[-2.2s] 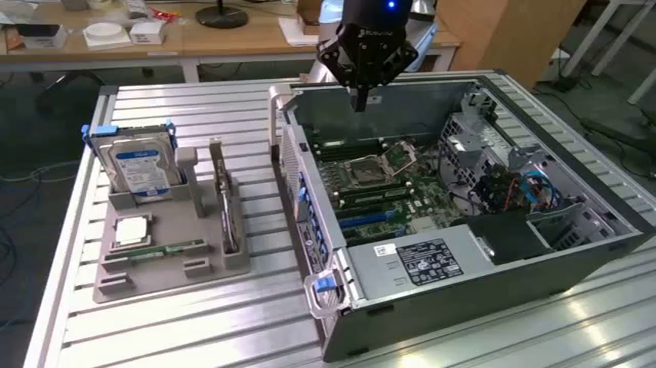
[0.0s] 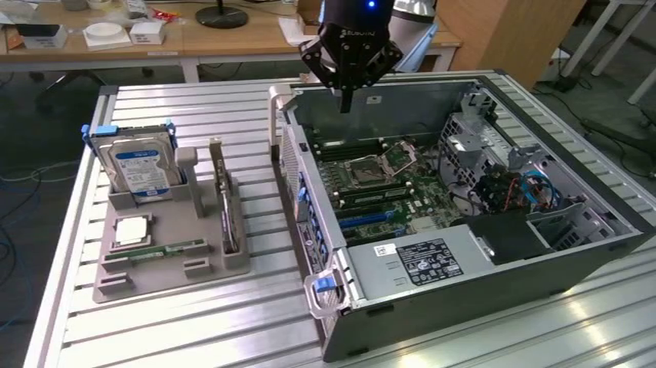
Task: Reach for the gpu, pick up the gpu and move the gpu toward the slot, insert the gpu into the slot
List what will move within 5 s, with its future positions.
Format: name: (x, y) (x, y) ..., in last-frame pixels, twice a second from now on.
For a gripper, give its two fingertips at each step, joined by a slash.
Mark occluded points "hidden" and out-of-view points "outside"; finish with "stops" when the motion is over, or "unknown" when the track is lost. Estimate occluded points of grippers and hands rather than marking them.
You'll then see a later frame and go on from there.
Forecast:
gripper: (342, 111)/(342, 111) (338, 111)/(338, 111) (335, 112)/(335, 112) (332, 112)/(332, 112) (329, 112)/(329, 112) (326, 113)/(325, 113) (322, 113)/(322, 113) (317, 114)/(317, 114) (312, 114)/(312, 114) (307, 115)/(307, 115) (302, 116)/(302, 116)

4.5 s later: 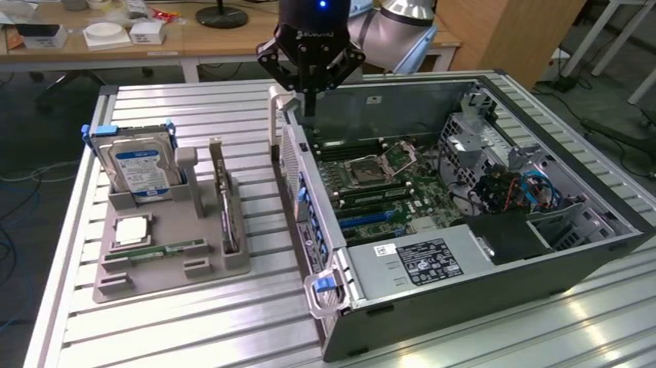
gripper: (307, 115)/(307, 115) (302, 116)/(302, 116) (298, 116)/(298, 116) (294, 117)/(294, 117) (290, 117)/(290, 117) (286, 118)/(285, 118) (281, 118)/(281, 118) (277, 119)/(276, 119) (273, 120)/(273, 120) (270, 120)/(269, 120) (267, 120)/(267, 120)

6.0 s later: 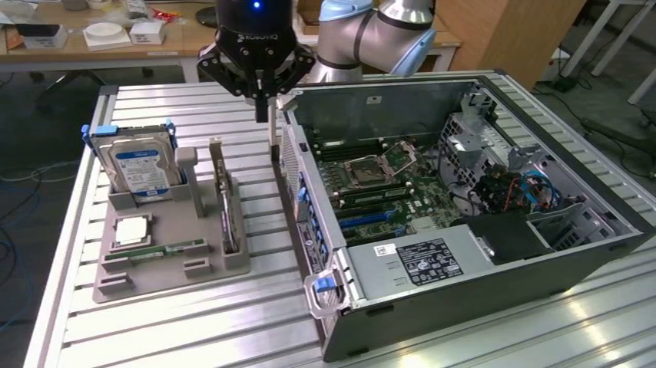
gripper: (262, 121)/(262, 121) (258, 121)/(258, 121) (254, 122)/(254, 122) (250, 123)/(250, 123) (246, 123)/(246, 123) (242, 124)/(242, 124) (238, 124)/(238, 124) (233, 125)/(233, 125) (229, 126)/(229, 126) (224, 127)/(224, 127) (220, 128)/(219, 128)

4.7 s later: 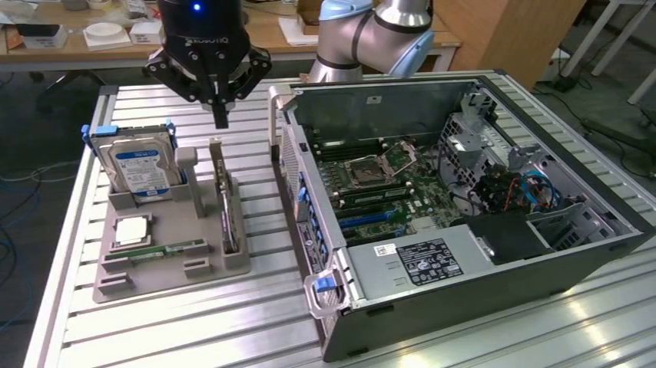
gripper: (222, 127)/(222, 127) (218, 128)/(218, 128) (213, 129)/(213, 129) (209, 130)/(209, 130) (204, 131)/(204, 131) (199, 131)/(199, 131) (195, 132)/(195, 132) (190, 133)/(190, 133) (185, 134)/(185, 134) (180, 135)/(180, 135) (176, 136)/(176, 136)

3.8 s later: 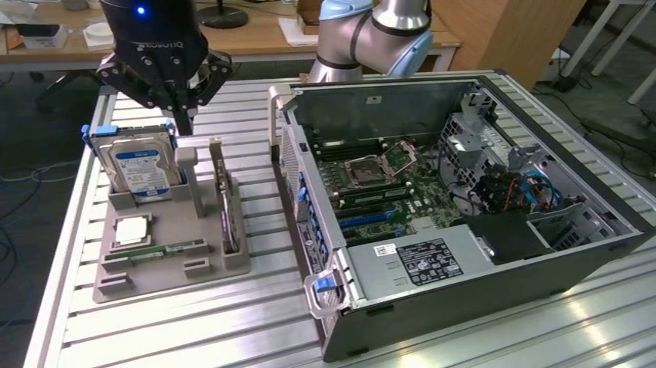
gripper: (187, 134)/(187, 134) (182, 135)/(182, 135) (178, 136)/(177, 136) (174, 137)/(174, 137) (175, 137)/(175, 137) (186, 137)/(186, 137) (198, 137)/(198, 137) (200, 137)/(200, 137) (200, 137)/(200, 137) (200, 137)/(200, 137) (207, 137)/(194, 137)

